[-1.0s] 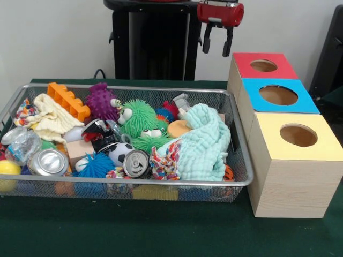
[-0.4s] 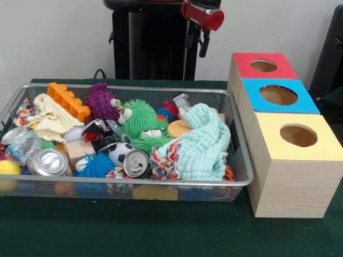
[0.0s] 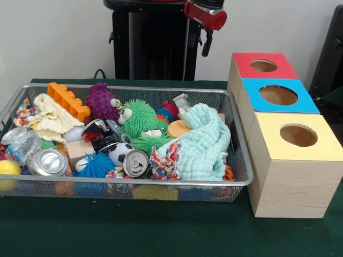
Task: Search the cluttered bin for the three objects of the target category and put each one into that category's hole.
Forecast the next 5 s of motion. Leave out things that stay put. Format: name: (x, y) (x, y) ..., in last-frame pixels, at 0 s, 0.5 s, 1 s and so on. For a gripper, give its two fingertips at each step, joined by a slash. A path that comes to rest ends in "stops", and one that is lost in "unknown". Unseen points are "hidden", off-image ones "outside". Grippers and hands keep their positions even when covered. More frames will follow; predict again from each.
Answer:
gripper: (199, 54)/(189, 47) (202, 56)/(191, 48) (177, 80)/(169, 71) (166, 99)/(159, 90) (166, 99)/(158, 90) (166, 99)/(158, 89) (170, 89)/(163, 80) (187, 71)/(180, 64) (190, 67)/(183, 60) (172, 76)/(167, 68) (171, 78)/(166, 70)

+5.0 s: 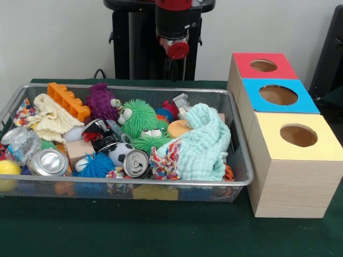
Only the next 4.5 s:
gripper: (171, 78)/(166, 70) (175, 79)/(169, 71) (171, 77)/(164, 69) (161, 96)/(153, 88) (163, 97)/(154, 88) (163, 98)/(154, 88) (171, 94)/(161, 85) (204, 75)/(192, 66) (207, 77)/(194, 68) (183, 83)/(171, 73)

